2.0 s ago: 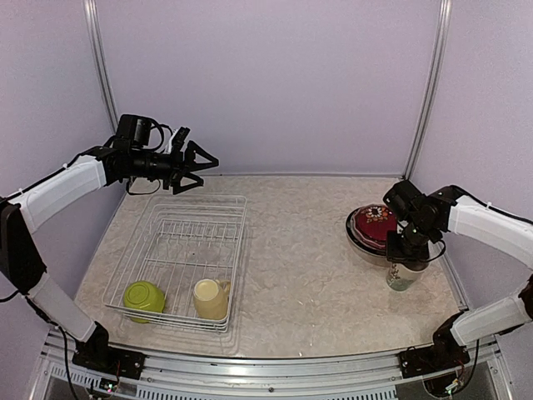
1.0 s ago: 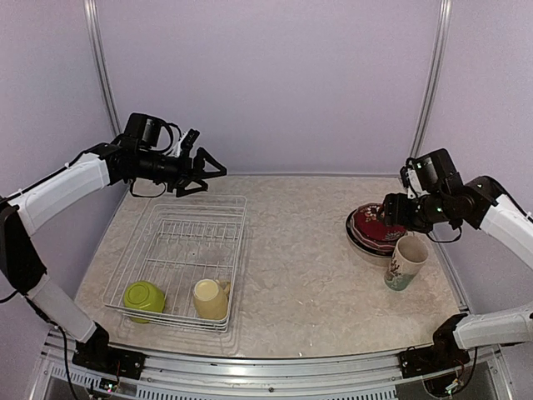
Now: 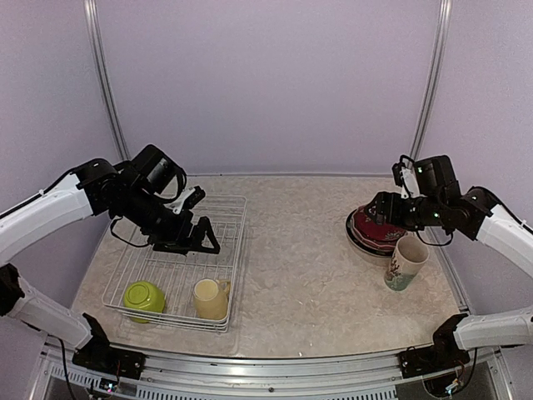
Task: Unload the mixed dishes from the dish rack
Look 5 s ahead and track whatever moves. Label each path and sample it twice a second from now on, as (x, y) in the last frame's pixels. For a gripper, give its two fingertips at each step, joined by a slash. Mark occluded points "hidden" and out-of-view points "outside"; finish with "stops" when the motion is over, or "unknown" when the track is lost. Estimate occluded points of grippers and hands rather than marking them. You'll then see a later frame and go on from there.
yellow mug: (212, 299) (212, 299) (211, 299) (211, 299) (207, 297) (188, 275) (196, 211) (222, 167) (229, 180) (233, 183) (240, 187)
robot's left gripper: (189, 251)/(219, 251) (191, 282)/(225, 291) (191, 293)/(221, 301) (191, 295)/(223, 304) (194, 295)/(222, 304) (170, 272)/(197, 277) (180, 204)/(192, 189) (222, 176)/(224, 154) (227, 193)/(227, 171) (230, 196)/(231, 174) (234, 198)/(234, 178)
robot's right gripper: (366, 210)/(389, 215) (366, 211)/(390, 216) (367, 213)/(390, 218) (366, 214)/(389, 219) (365, 214)/(388, 220) (364, 214)/(386, 220) (348, 216)/(370, 223) (295, 215)/(313, 224) (259, 170)/(267, 182) (237, 176)/(239, 185) (241, 179)/(241, 180)

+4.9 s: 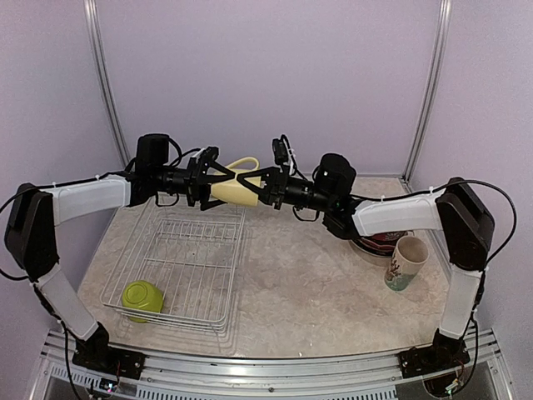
yellow mug: (236, 185) (252, 192) (314, 226) (358, 262) (371, 268) stops
robot's left gripper: (233, 198)/(234, 177) (228, 196)/(230, 172) (205, 173)/(214, 157) (200, 173)/(213, 159) (201, 177)/(214, 162) (202, 178)/(215, 163) (202, 180)/(216, 165) (198, 182)/(217, 169) (156, 233)/(186, 218) (129, 287)/(165, 277) (127, 295)/(163, 288)
robot's right gripper: (239, 179)/(239, 181) (251, 187)/(251, 188) (297, 220)/(300, 221) (344, 266)/(347, 266) (358, 271)/(361, 271) (357, 272)/(360, 272) (353, 269)/(367, 268) (348, 244)/(368, 243) (336, 236)/(357, 235) (333, 238)/(354, 236) (333, 239)/(354, 237)

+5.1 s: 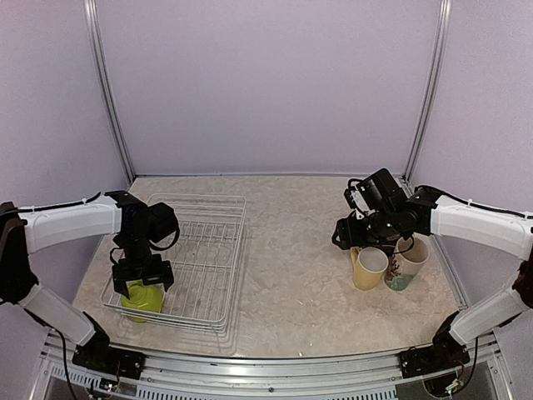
green bowl: (142, 301) (149, 297) (152, 296) (152, 296) (152, 297) (159, 298) (171, 298) (174, 298) (175, 299) (174, 302) (173, 305)
robot's left gripper: (129, 296)/(165, 290) (154, 279)/(188, 272) (147, 278)/(183, 270) (130, 296)/(165, 286) (132, 299)/(166, 290) (144, 292)/(169, 285) (147, 292)/(176, 286) (150, 286)/(178, 281) (158, 288)/(185, 285) (165, 286)/(181, 285) (156, 288)/(183, 286)
robot's right gripper: (333, 240)/(354, 238) (333, 240)/(354, 238) (333, 243)/(354, 241) (331, 241)/(352, 240) (330, 242)/(351, 240) (330, 243)/(351, 242) (329, 243)/(351, 242) (329, 243)/(350, 242) (328, 243)/(350, 242) (328, 244)/(349, 243) (317, 239)/(339, 237)

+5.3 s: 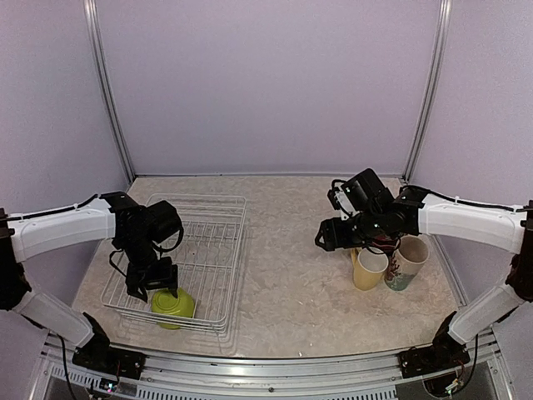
green bowl: (172, 308) (179, 307) (192, 294) (188, 291) (176, 293) (176, 296) (177, 298) (177, 297) (179, 287) (186, 277) (202, 272)
white wire dish rack: (182, 262) (185, 260) (193, 257) (195, 257) (180, 257) stops
robot's left gripper: (148, 300)/(176, 296) (154, 303)/(170, 299) (173, 296)/(181, 292) (166, 294)/(170, 290) (157, 298)/(161, 294) (145, 294)/(160, 281) (146, 302)/(175, 281) (158, 307)/(181, 283) (164, 303)/(184, 280) (175, 278)/(190, 256) (196, 265)/(216, 247)
robot's right gripper: (316, 242)/(338, 240) (314, 242)/(336, 240) (312, 241)/(334, 239) (309, 241)/(330, 240) (307, 242)/(328, 240) (306, 243)/(327, 242) (306, 245)/(327, 243) (305, 244)/(326, 243) stops

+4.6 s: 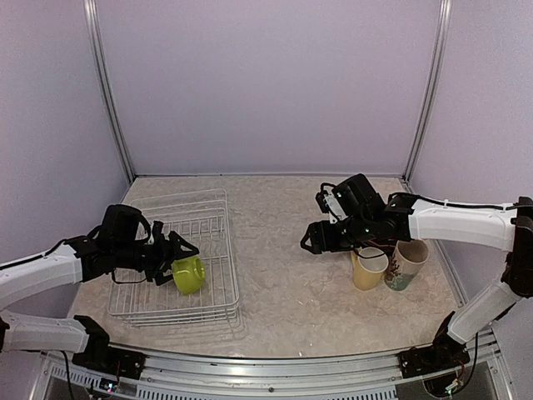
green bowl: (188, 274) (207, 271) (193, 277) (193, 277) (193, 277) (193, 277) (194, 275) (193, 261) (189, 229) (226, 183) (234, 202)
robot's left gripper: (183, 270)/(197, 251) (197, 260)/(218, 244) (181, 271)/(207, 259) (164, 276)/(182, 267) (178, 278)/(183, 276) (163, 276)/(179, 267) (172, 281)/(177, 278) (174, 277)/(175, 277) (167, 236)/(167, 236) (206, 178)/(206, 178) (214, 201)/(215, 201)
robot's right gripper: (302, 245)/(323, 243) (302, 246)/(323, 245) (302, 247)/(323, 246) (302, 247)/(323, 246) (298, 249)/(320, 247) (295, 245)/(316, 243) (294, 245)/(315, 243) (285, 240)/(306, 238) (267, 234)/(289, 231) (273, 233)/(297, 231) (262, 189)/(287, 189)

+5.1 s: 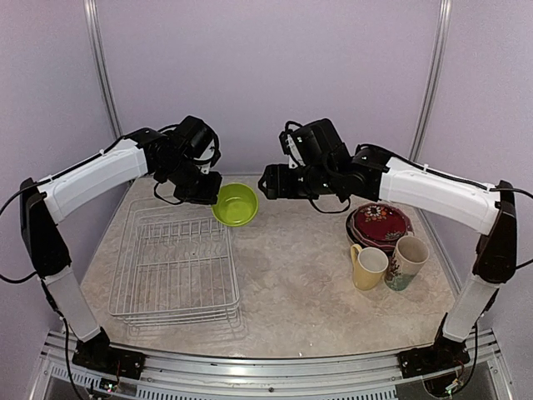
green bowl: (235, 204) (236, 210) (237, 210) (260, 216) (283, 223) (308, 231) (316, 230) (320, 238) stops
robot's left gripper: (214, 202)/(215, 202) (217, 206)/(218, 206) (218, 207)/(219, 207) (218, 207)/(223, 207) (213, 200)/(227, 201) (212, 198)/(227, 199) (213, 199)/(228, 200) (213, 199)/(228, 200) (212, 198)/(228, 199) (210, 195)/(226, 196) (178, 155)/(198, 153)
robot's right gripper: (260, 186)/(284, 186) (250, 202)/(267, 200) (252, 204)/(259, 203) (257, 209)/(258, 209) (279, 224)/(280, 224) (324, 230)/(325, 230) (331, 229)/(332, 229) (335, 239)/(336, 239) (331, 240)/(339, 241) (336, 211)/(353, 213) (364, 172)/(386, 177)

